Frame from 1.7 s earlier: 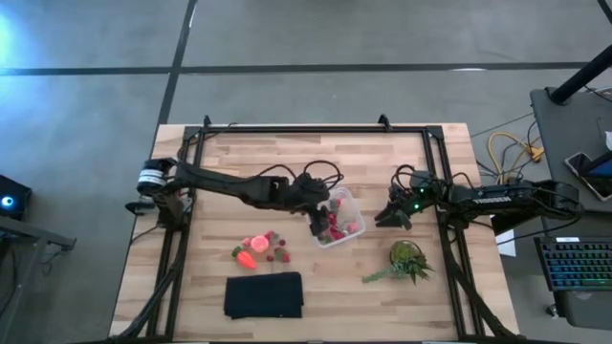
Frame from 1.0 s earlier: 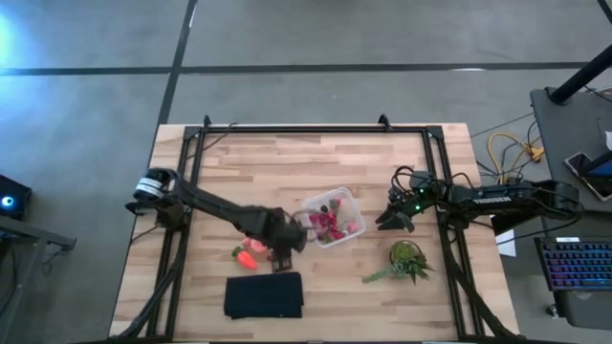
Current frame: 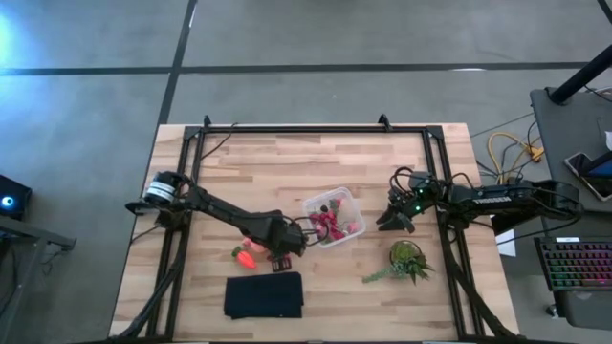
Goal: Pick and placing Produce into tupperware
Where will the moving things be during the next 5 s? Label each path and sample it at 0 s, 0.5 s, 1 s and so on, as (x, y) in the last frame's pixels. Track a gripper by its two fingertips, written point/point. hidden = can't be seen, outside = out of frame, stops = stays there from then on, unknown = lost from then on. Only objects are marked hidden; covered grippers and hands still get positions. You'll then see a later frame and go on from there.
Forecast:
robot's left gripper: (284, 241)/(285, 246) (297, 229)/(298, 232) (337, 216)/(338, 220) (301, 211)/(303, 223) (274, 224)/(276, 236) stops
robot's right gripper: (378, 229)/(376, 223) (379, 229)/(377, 224) (379, 230)/(377, 224) (380, 231)/(378, 225) (379, 230)/(378, 224) (379, 230)/(378, 224) (379, 230)/(378, 224) (381, 227)/(374, 221) (382, 219)/(372, 212) (395, 206)/(389, 194) (419, 215)/(409, 205)

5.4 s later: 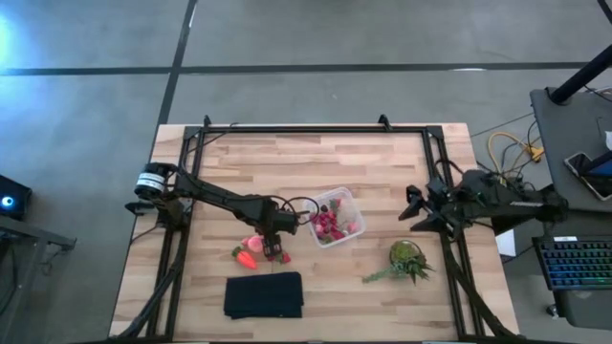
robot's left gripper: (272, 226)/(275, 238) (273, 225)/(275, 237) (272, 225)/(275, 237) (272, 225)/(275, 237) (273, 225)/(275, 237) (273, 225)/(275, 237) (275, 225)/(277, 237) (269, 226)/(270, 238) (269, 227)/(269, 234) (297, 214)/(298, 222) (330, 194)/(333, 205)
robot's right gripper: (410, 227)/(400, 218) (414, 232)/(403, 222) (410, 228)/(402, 216) (403, 231)/(394, 220) (396, 224)/(389, 213) (391, 223)/(386, 211) stops

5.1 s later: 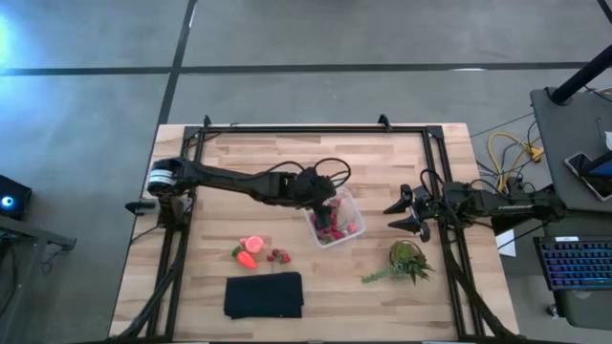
red strawberry: (284, 257) (284, 257) hidden hidden hidden hidden hidden (330, 211) (324, 211) (318, 210) (318, 210)
robot's left gripper: (330, 194)/(334, 205) (307, 204)/(314, 219) (280, 249)/(281, 268) (281, 245)/(283, 263) (288, 249)/(288, 266) (286, 254)/(287, 263) (284, 246)/(283, 254) (322, 203)/(323, 213) (303, 210)/(306, 226) (273, 241)/(275, 254) (272, 245)/(276, 256)

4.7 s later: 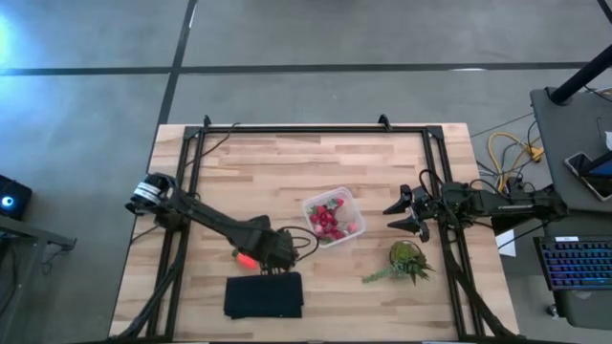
robot's left gripper: (271, 243)/(274, 255) (269, 246)/(273, 257) (274, 250)/(278, 261) (276, 251)/(278, 255) (312, 217)/(314, 222) (319, 207)/(325, 218) (271, 253)/(268, 270) (261, 257)/(259, 272) (263, 262)/(261, 274) stops

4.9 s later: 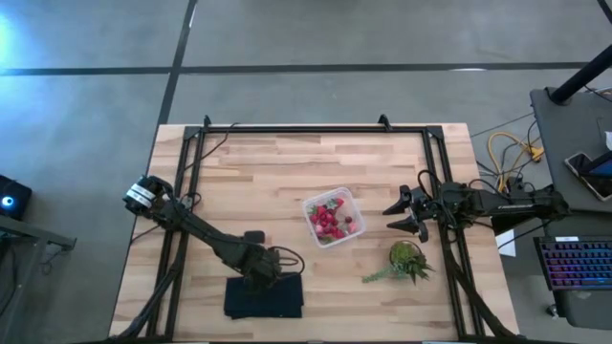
robot's left gripper: (262, 262)/(262, 270) (263, 265)/(262, 271) (275, 246)/(275, 253) (328, 203)/(330, 210) (326, 203)/(331, 215) (263, 221)/(265, 234) (252, 228)/(257, 245) (253, 233)/(258, 250) (249, 233)/(254, 250) (252, 235)/(257, 252) (254, 238)/(257, 250)

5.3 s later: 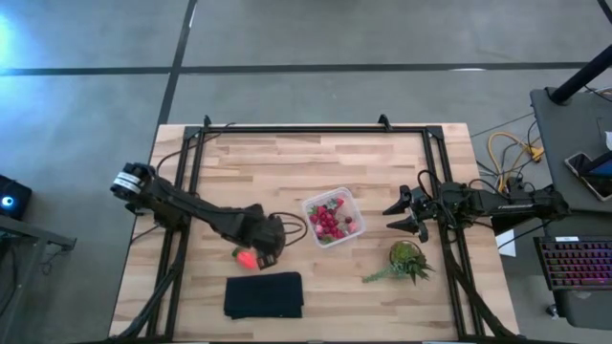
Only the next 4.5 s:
robot's left gripper: (269, 231)/(273, 244) (314, 191)/(319, 203) (331, 198)/(337, 206) (326, 207)/(336, 217) (253, 223)/(258, 239) (238, 230)/(249, 243) (233, 237)/(250, 239) (236, 246)/(252, 250) (234, 243)/(249, 246) (237, 239)/(248, 242)

